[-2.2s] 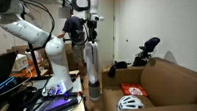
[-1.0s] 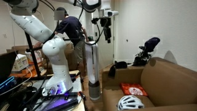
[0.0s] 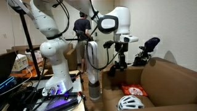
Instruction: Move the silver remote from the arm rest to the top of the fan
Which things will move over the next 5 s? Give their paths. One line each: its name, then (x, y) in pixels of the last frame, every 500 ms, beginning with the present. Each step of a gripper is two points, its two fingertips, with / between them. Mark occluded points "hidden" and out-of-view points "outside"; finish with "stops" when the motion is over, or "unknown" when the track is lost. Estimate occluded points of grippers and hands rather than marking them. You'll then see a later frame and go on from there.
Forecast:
gripper: (122, 71)/(121, 66) (129, 79)/(127, 72) (134, 97)/(131, 88) (139, 97)/(134, 87) (152, 106)/(144, 96) outside/(145, 107) outside/(145, 109) outside/(146, 108) outside outside (150, 99)/(147, 95)

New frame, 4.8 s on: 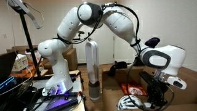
silver remote: (151, 106) (140, 83) (136, 75) (132, 63) (124, 51) (120, 44) (118, 41) (115, 39) (112, 38) (110, 38) (106, 37)
gripper: (152, 109)/(149, 104) (141, 83)/(138, 80) (134, 77)/(132, 74) (132, 63)/(129, 62) (127, 52)/(123, 53) (121, 43)/(117, 44) (121, 43)/(118, 44) (118, 41)/(115, 41) (114, 40)/(111, 41) (112, 40)/(110, 41) (107, 38)/(105, 39)

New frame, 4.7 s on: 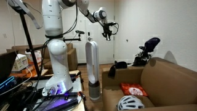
silver remote: (108, 38) (104, 37) (101, 37) (98, 37) (96, 38) (94, 39) (93, 40) (92, 41) stops
gripper: (109, 39)/(107, 40) (106, 38)/(104, 38) (105, 38)/(104, 38) (100, 37)/(99, 38) (95, 38)/(95, 38) (95, 38)/(95, 38) (92, 39)/(92, 40) (90, 41)/(92, 41) (90, 41)/(92, 41) (92, 37)/(95, 38) (101, 35)/(103, 35)

